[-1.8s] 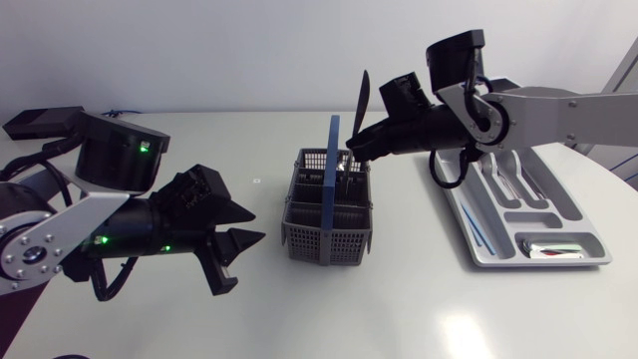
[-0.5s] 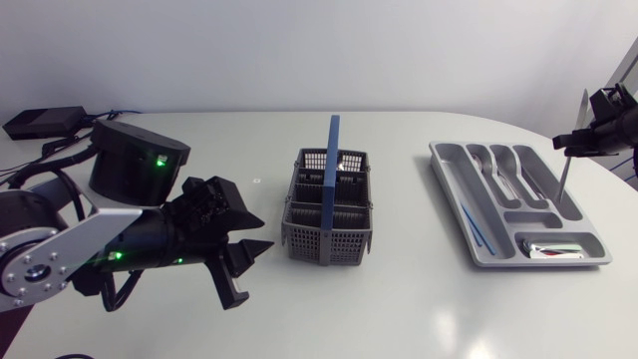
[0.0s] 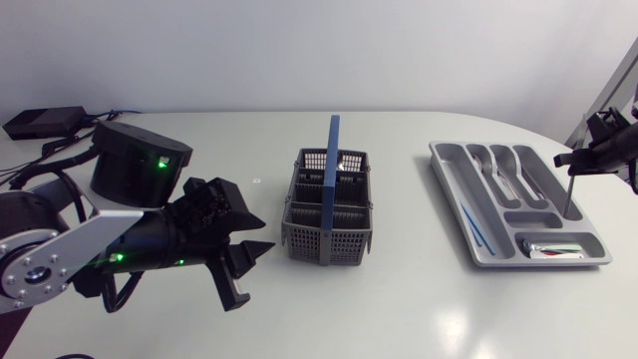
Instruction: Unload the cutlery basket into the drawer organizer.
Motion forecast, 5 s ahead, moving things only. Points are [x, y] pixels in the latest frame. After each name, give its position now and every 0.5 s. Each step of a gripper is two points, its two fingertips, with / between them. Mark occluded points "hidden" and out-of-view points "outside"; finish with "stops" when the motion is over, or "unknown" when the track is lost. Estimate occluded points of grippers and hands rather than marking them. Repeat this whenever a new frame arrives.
metal table knife: [574, 167] [546, 177] [529, 177] stops
gray cutlery basket with blue handle: [328, 203] [328, 203] [328, 203] [328, 203] [328, 203] [321, 203] [316, 203] [315, 204] [308, 209] [301, 214] [300, 220]
small metal spoon: [341, 182] [341, 182] [341, 182] [341, 182] [341, 182] [339, 183] [337, 183] [337, 185] [336, 191] [335, 198] [340, 208]
robot's left gripper: [265, 225]/[275, 247] [266, 225]/[276, 248] [267, 226]/[277, 249] [278, 251]/[284, 272] [286, 246]/[291, 260] [278, 233]/[284, 246] [261, 222]/[267, 235] [269, 234]/[275, 248] [249, 238]/[254, 252] [239, 237]/[245, 249] [236, 223]/[242, 233]
robot's right gripper: [568, 175]/[570, 175] [542, 182]/[545, 182] [519, 171]/[541, 169] [417, 143]/[438, 138] [370, 143]/[375, 142] [363, 165]/[365, 165] [370, 167]/[372, 166] [360, 157]/[362, 157] [351, 174]/[354, 174] [343, 180]/[346, 179] [355, 204]/[357, 203]

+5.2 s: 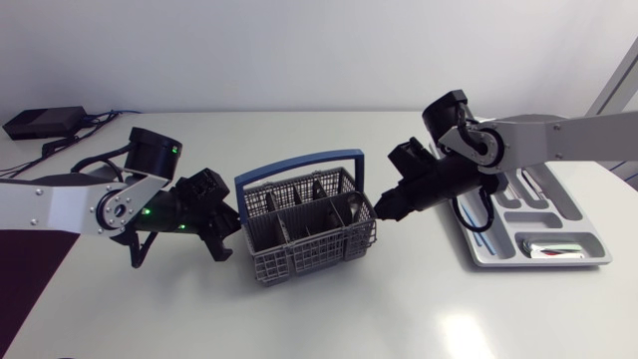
gray cutlery basket with blue handle: [308, 223] [319, 228] [321, 228] [318, 229] [315, 229] [315, 229] [318, 227] [320, 225] stops
small metal spoon: [351, 217] [364, 228] [366, 228] [364, 229] [362, 229] [361, 229] [361, 226] [358, 223] [357, 225] [362, 227] [376, 208]
robot's left gripper: [244, 216]/[250, 227] [250, 210]/[257, 222] [233, 200]/[243, 218] [234, 208]/[243, 229] [236, 210]/[246, 232] [240, 216]/[249, 237] [243, 219]/[252, 241] [246, 220]/[255, 241] stops
robot's right gripper: [365, 218]/[367, 217] [386, 216]/[392, 211] [377, 213]/[391, 199] [369, 217]/[382, 201] [366, 225]/[379, 208] [362, 220]/[375, 203] [364, 221]/[377, 204] [366, 213]/[371, 205] [365, 212]/[366, 211] [372, 214]/[372, 213] [387, 195]/[388, 194]

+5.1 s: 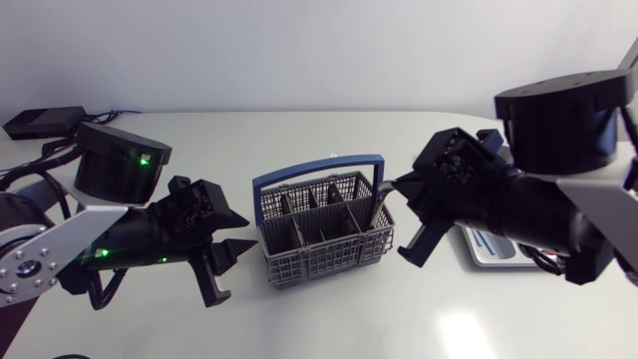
gray cutlery basket with blue handle: [323, 224] [323, 224] [323, 224] [323, 224] [323, 224] [323, 224] [323, 224] [323, 224] [326, 222] [328, 219] [322, 211]
small metal spoon: [379, 204] [439, 187] [506, 196] [555, 216] [583, 233] [581, 239] [559, 247] [553, 249] stops
robot's left gripper: [249, 223]/[258, 245] [251, 223]/[260, 245] [253, 225]/[262, 247] [259, 227]/[268, 250] [263, 229]/[271, 251] [265, 232]/[274, 255] [265, 233]/[273, 255] [250, 221]/[260, 241] [239, 230]/[248, 246] [265, 224]/[272, 238] [251, 204]/[260, 215]
robot's right gripper: [393, 187]/[394, 186] [451, 167]/[453, 165] [521, 178]/[522, 177] [566, 201]/[567, 199] [588, 223]/[588, 221] [583, 224]/[583, 223] [555, 231]/[557, 215] [503, 213]/[520, 178] [419, 232]/[433, 211] [392, 238]/[395, 233] [373, 234]/[375, 230]

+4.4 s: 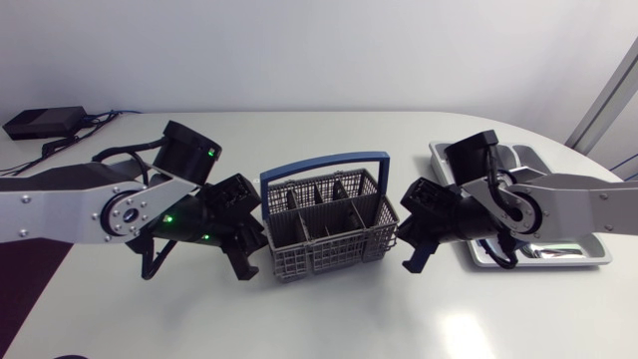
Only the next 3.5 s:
gray cutlery basket with blue handle: [329, 220] [323, 213] [317, 205] [311, 197] stops
robot's left gripper: [264, 229]/[272, 243] [253, 208]/[261, 219] [249, 203]/[257, 214] [243, 200]/[252, 211] [202, 175]/[226, 201] [151, 170]/[191, 198] [123, 169]/[174, 194] [97, 197]/[153, 212]
robot's right gripper: [395, 238]/[399, 232] [376, 235]/[378, 231] [371, 231]/[374, 227] [371, 226]/[373, 222] [402, 218]/[426, 193] [458, 209]/[501, 182] [482, 214]/[536, 190] [495, 220]/[555, 207]

